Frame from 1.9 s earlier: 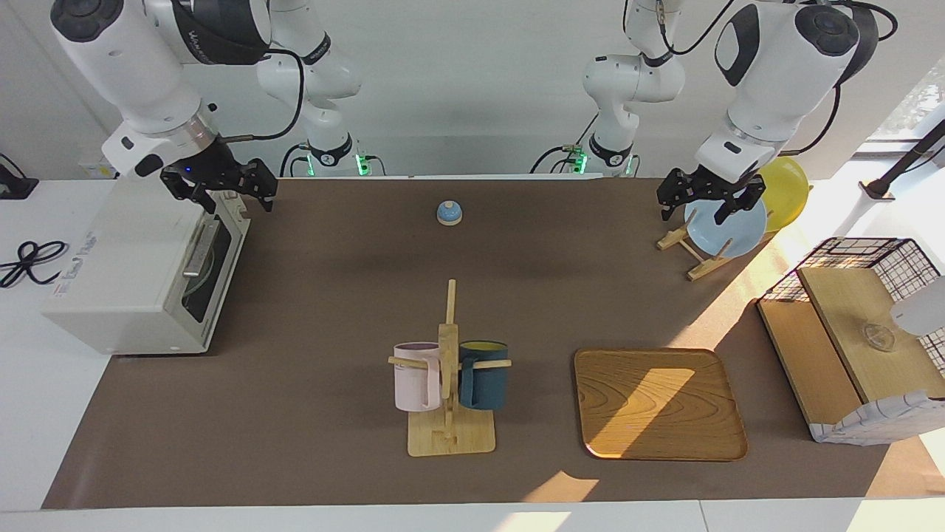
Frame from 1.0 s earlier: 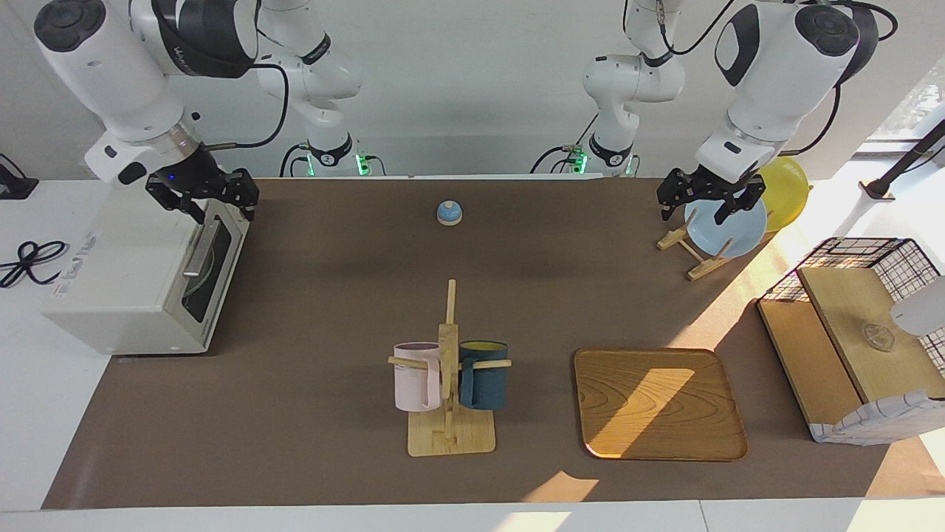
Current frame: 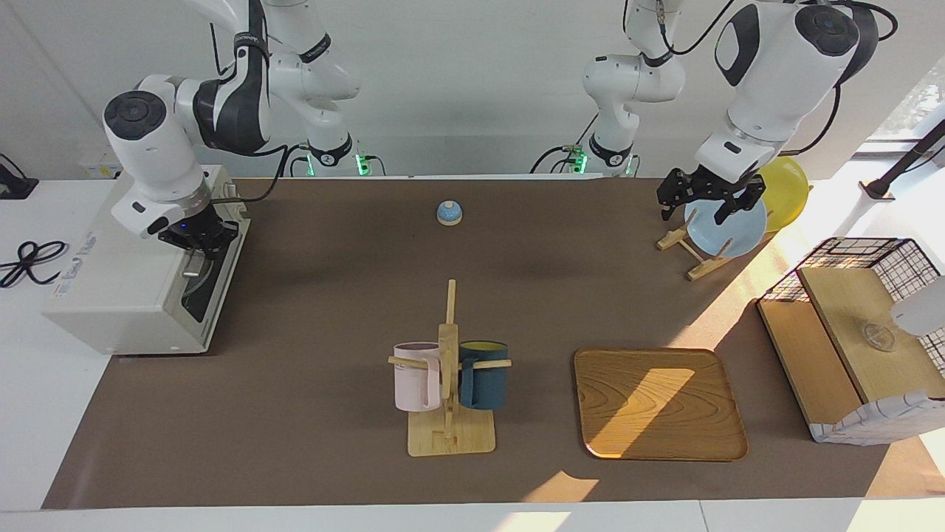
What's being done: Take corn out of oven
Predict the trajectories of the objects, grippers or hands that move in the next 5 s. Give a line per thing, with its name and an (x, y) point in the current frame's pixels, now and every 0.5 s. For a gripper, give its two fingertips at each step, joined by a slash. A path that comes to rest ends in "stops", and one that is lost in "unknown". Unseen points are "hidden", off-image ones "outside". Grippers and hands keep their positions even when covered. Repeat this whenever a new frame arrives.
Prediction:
oven door with glass window: (208, 270) (208, 270) (208, 270) (208, 270) (208, 270) (211, 270) (225, 272) (247, 281) (256, 288) stops
pale green plate: hidden hidden hidden hidden hidden hidden (183, 265) (196, 266) (205, 269) (213, 270) (213, 270)
yellow corn cob: hidden hidden hidden hidden hidden hidden (177, 262) (192, 263) (203, 266) (211, 267) (211, 267)
robot's right gripper: (211, 256)/(211, 256) (211, 256)/(212, 256) (207, 251)/(208, 251) (189, 245)/(189, 245) (195, 250)/(196, 250) (202, 254)/(203, 254) (235, 261)/(236, 261) (281, 282)/(281, 282) (295, 291)/(296, 291) (303, 290)/(303, 290) (265, 276)/(279, 276)

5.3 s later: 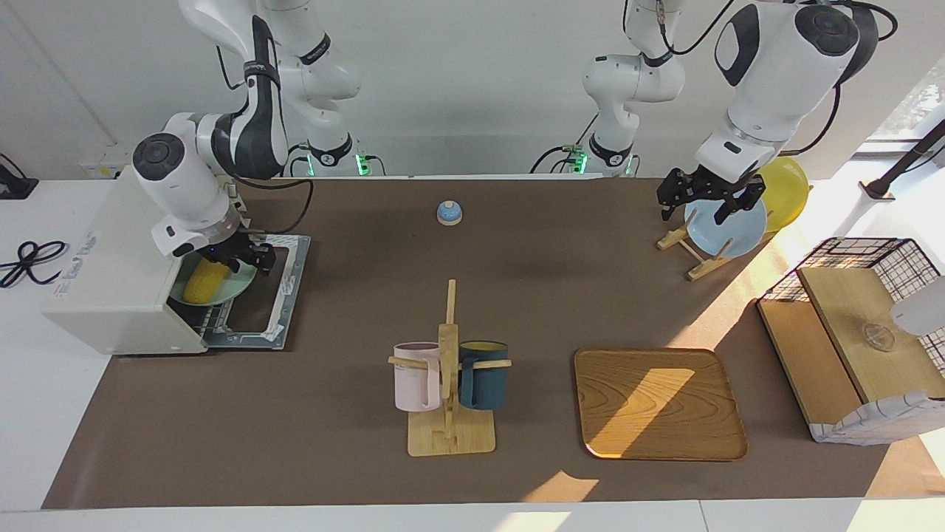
pale green plate: (213, 270) (213, 270) (231, 272) (314, 275) (426, 268) (474, 281) (477, 289) stops
yellow corn cob: (211, 267) (211, 267) (226, 269) (301, 271) (416, 263) (462, 276) (470, 283) stops
robot's left gripper: (668, 218)/(718, 220) (668, 218)/(718, 220) (668, 218)/(718, 220) (669, 218)/(718, 220) (669, 218)/(718, 220) (672, 218)/(722, 221) (676, 219)/(725, 221) (647, 223)/(697, 228) (549, 245)/(594, 259) (475, 273)/(513, 289) (454, 286)/(490, 300)
robot's right gripper: (238, 270)/(266, 273) (247, 273)/(267, 275) (270, 270)/(272, 270) (355, 262)/(357, 262) (465, 265)/(466, 265) (515, 279)/(516, 279) (498, 289)/(512, 291) (410, 286)/(410, 286) (314, 313)/(314, 313) (300, 309)/(300, 309) (290, 301)/(290, 301)

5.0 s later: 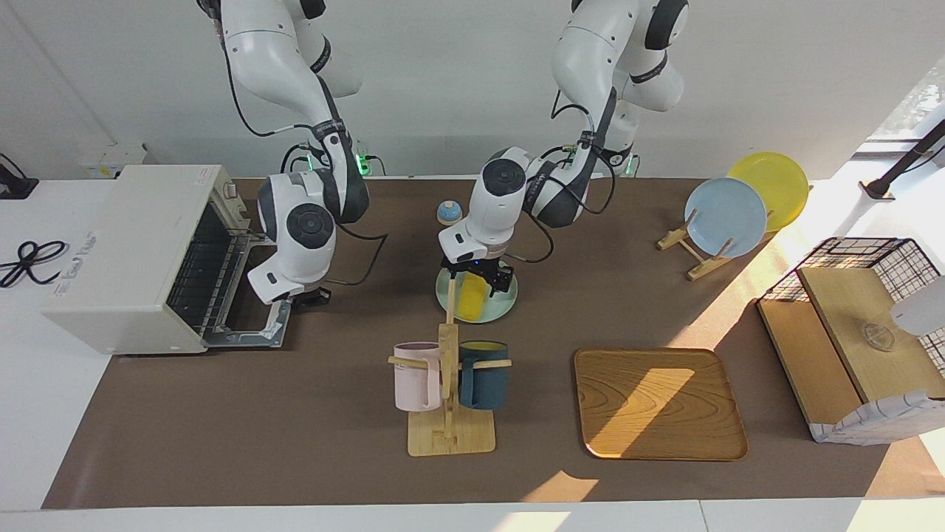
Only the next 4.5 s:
oven door with glass window: (257, 290) (221, 272) (208, 270) stops
yellow corn cob: (474, 287) (475, 287) (496, 286) (567, 305) (656, 364) (669, 393) stops
robot's left gripper: (454, 286)/(490, 299) (458, 291)/(486, 301) (478, 296)/(501, 302) (589, 311)/(616, 312) (647, 382)/(673, 380) (663, 407)/(688, 405) (657, 406)/(694, 405) (681, 366)/(728, 365) (705, 258)/(755, 258) (686, 197)/(735, 198)
robot's right gripper: (291, 302)/(291, 302) (196, 253)/(197, 253) (233, 223)/(233, 223) (225, 217)/(250, 217) (195, 201)/(248, 202) (190, 202)/(244, 203) (191, 210)/(243, 211) stops

